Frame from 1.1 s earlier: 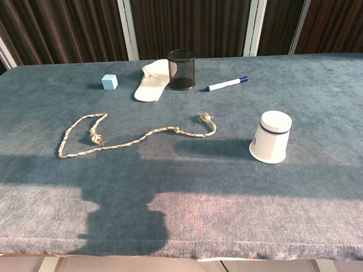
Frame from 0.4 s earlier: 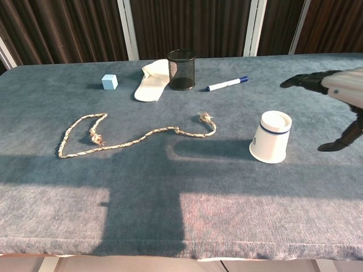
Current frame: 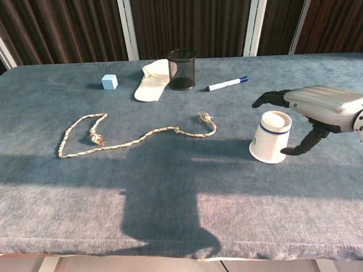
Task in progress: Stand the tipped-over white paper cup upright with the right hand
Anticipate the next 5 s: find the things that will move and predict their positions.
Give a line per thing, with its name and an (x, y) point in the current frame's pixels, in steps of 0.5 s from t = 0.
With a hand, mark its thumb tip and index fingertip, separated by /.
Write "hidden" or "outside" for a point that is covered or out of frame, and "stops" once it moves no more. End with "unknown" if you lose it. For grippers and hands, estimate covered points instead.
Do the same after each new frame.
white paper cup: (271, 138) (271, 135) (272, 118) (260, 124) (273, 151) (280, 149) (281, 149) (281, 147) (272, 139) (272, 142) (281, 164)
right robot hand: (281, 151)/(253, 106) (275, 137)/(253, 120) (278, 118)/(259, 101) (273, 120)/(251, 105) (289, 148)/(264, 133) (299, 164)/(269, 116) (292, 166)/(260, 121) (288, 163)/(265, 132) (277, 156)/(261, 120) (275, 159)/(264, 120) (286, 181)/(267, 139)

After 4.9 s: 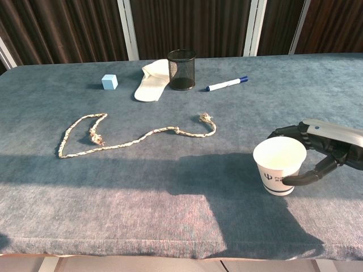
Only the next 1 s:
white paper cup: (280, 164) (288, 161) (288, 161)
right robot hand: (283, 181)/(267, 142) (300, 181)/(265, 130) (323, 150)/(290, 76)

